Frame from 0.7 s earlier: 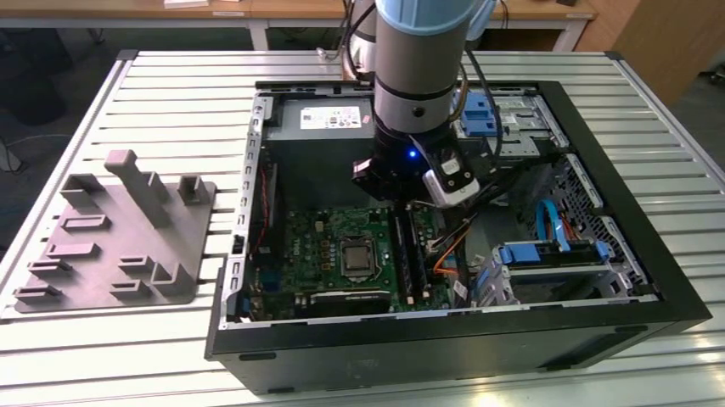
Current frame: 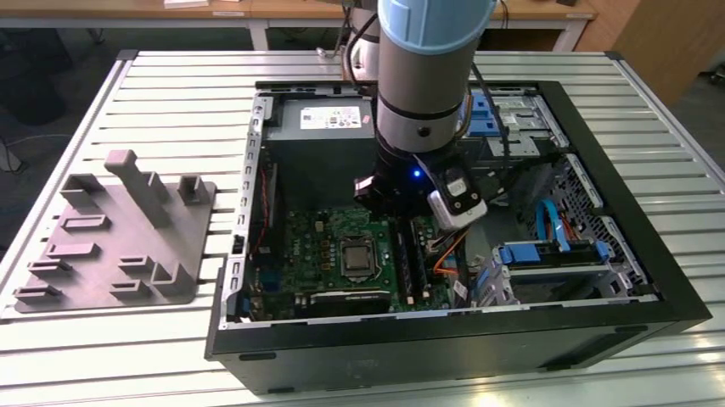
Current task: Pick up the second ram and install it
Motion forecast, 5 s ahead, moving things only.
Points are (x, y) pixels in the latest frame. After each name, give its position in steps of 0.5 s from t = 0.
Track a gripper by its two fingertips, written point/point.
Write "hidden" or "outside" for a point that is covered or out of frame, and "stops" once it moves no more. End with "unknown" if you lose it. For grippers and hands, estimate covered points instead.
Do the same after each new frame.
gripper: (402, 230)/(402, 230) (404, 241)/(404, 241) (406, 253)/(405, 253) (407, 264)/(407, 264) (408, 274)/(408, 274) (409, 279)/(409, 279) (409, 282)/(409, 282) (409, 284)/(409, 284) (409, 283)/(409, 283) (410, 281)/(410, 281) (410, 276)/(410, 276)

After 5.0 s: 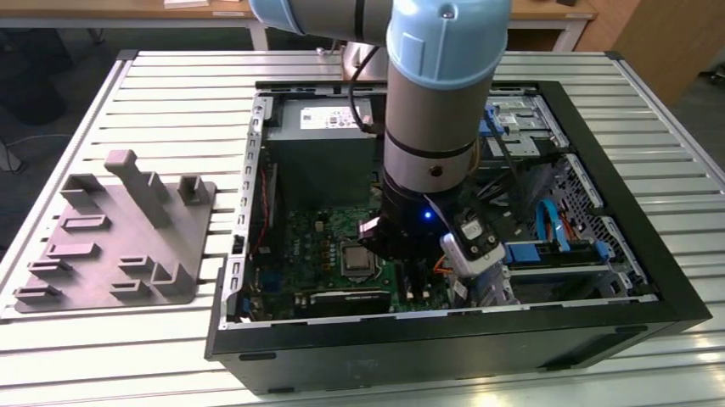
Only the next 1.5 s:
gripper: (410, 276)/(410, 276) (408, 266)/(408, 266) (407, 255)/(407, 255) (405, 247)/(405, 247)

